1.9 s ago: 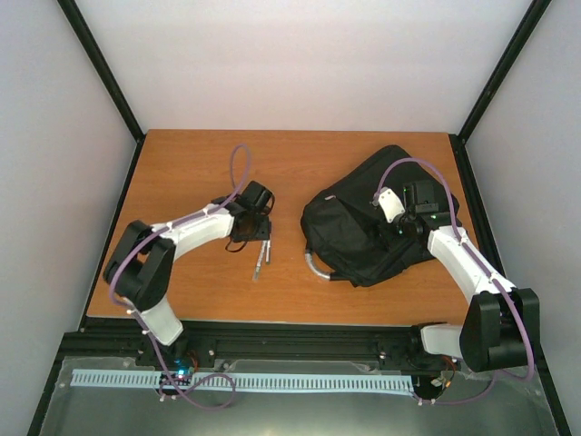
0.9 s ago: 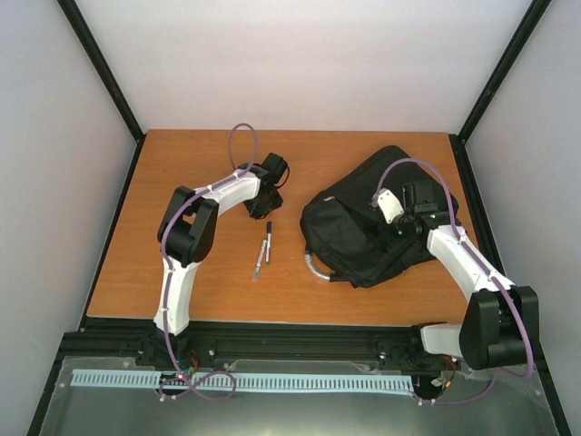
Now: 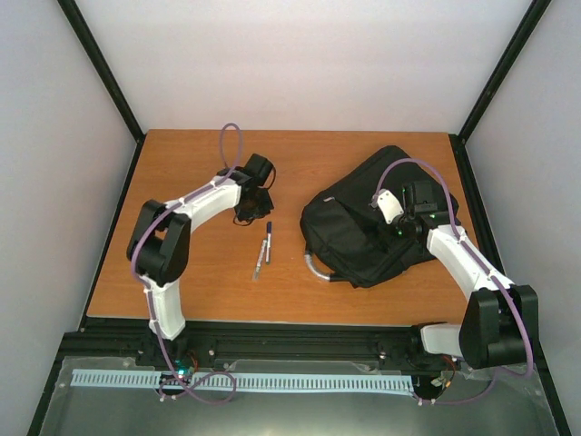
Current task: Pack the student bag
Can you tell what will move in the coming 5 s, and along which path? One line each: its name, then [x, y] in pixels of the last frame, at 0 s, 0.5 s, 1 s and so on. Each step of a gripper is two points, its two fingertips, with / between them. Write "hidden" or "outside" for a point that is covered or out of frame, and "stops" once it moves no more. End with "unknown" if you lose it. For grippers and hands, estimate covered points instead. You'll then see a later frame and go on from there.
black highlighter with pink cap: hidden hidden hidden hidden [277, 281] [276, 278] [276, 278] [320, 251] [350, 241] [364, 244] [369, 243]
robot's left gripper: [256, 215]/[263, 213] [273, 260]/[281, 261] [274, 290]/[282, 293] [262, 288]/[278, 294] [266, 280]/[280, 286] [269, 282]/[282, 288] [270, 283]/[279, 286] [306, 262]/[314, 265] [352, 255]/[359, 257] [361, 249]/[369, 251] [355, 249]/[369, 252]

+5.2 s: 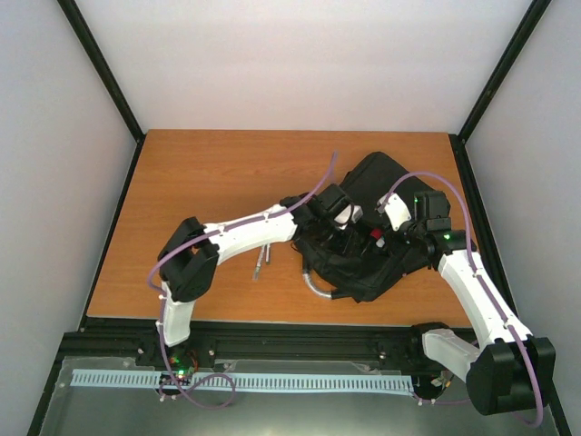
robot's left gripper: [348, 252]/[358, 255] [351, 264]/[351, 264] [364, 250]/[364, 250] [370, 240]/[370, 240] [376, 237]/[376, 237] [374, 236]/[374, 236] [377, 232]/[377, 232] [369, 238]/[369, 238] [380, 233]/[380, 233] [358, 242]/[361, 243] [293, 228]/[323, 239]

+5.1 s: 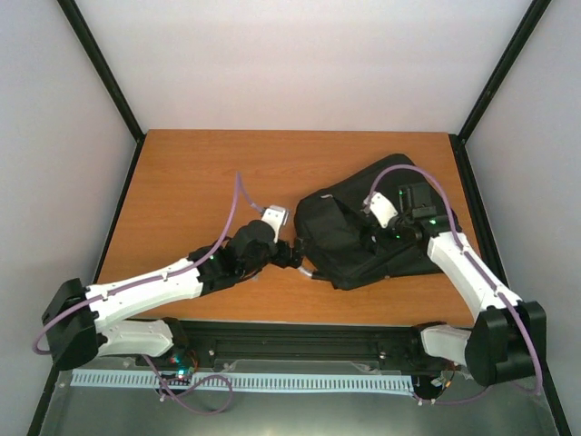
black backpack: [375, 224] [368, 236] [369, 231] stops
white marker with blue cap: hidden [269, 243] hidden [269, 243] hidden hidden hidden [264, 277] [263, 279] [276, 274] [317, 256]
robot's left gripper: [277, 230]/[308, 241] [247, 231]/[282, 237] [235, 238]/[269, 243] [260, 242]/[275, 245] [266, 249]/[273, 251] [267, 253]/[273, 254] [270, 258]/[272, 258] [259, 292]/[261, 293] [259, 293]/[263, 295] [254, 288]/[256, 289] [312, 270]/[313, 271]
robot's right gripper: [372, 227]/[372, 227] [378, 241]/[378, 241] [381, 232]/[381, 232] stops

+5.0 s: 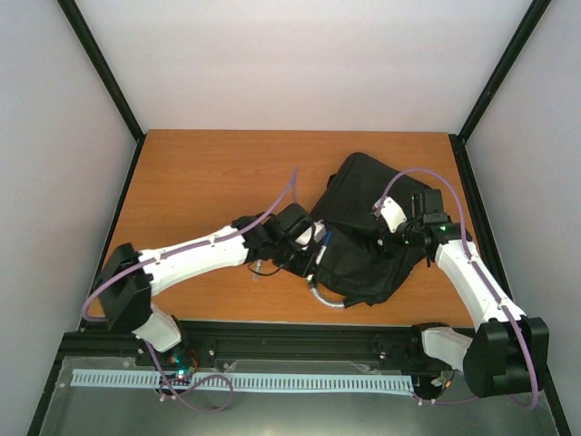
white marker with blue cap: [320, 255] [352, 252] [362, 245] [362, 245] [363, 243] [368, 233] [377, 225] stops
robot's left gripper: [314, 270]/[316, 271] [348, 262]/[350, 263] [355, 249]/[363, 251] [346, 266]/[346, 266] [353, 274]/[353, 274] [356, 250]/[356, 250] [362, 239]/[362, 239] [364, 236]/[364, 236] [347, 237]/[354, 239] [291, 253]/[305, 259] [244, 257]/[263, 260]

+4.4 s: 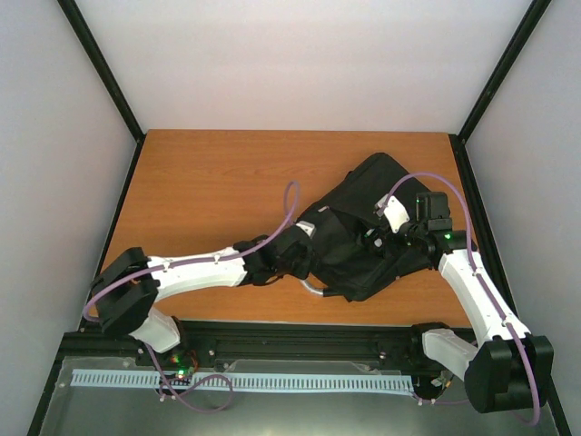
silver pen: hidden hidden hidden [260, 260] [262, 259] [285, 254] [322, 246] [347, 242] [354, 245] stops
robot's left gripper: [300, 253]/[313, 259] [247, 256]/[267, 260] [247, 264]/[261, 267] [256, 261]/[266, 263] [257, 266]/[261, 266] [283, 255]/[286, 256] [329, 260]/[331, 261] [346, 241]/[349, 243] [342, 237]/[351, 242] [328, 258]/[331, 259] [336, 270]/[336, 270]

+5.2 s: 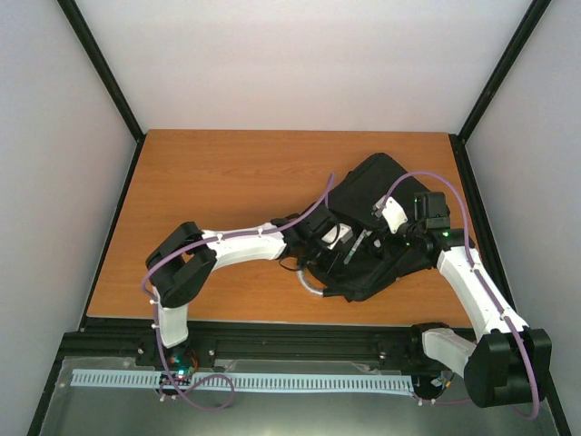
silver pen: [356, 246] [360, 241] [360, 241] [360, 241] [362, 239] [365, 235] [366, 234] [367, 233] [370, 229] [374, 225] hidden
robot's left gripper: [342, 268]/[342, 268] [352, 249]/[352, 249] [348, 247]/[348, 247] [346, 266]/[346, 266] [353, 259]/[353, 259] [358, 243]/[358, 243] [350, 241]/[350, 241] [348, 258]/[348, 258] [354, 250]/[354, 250] [360, 240]/[360, 240] [347, 245]/[354, 247]

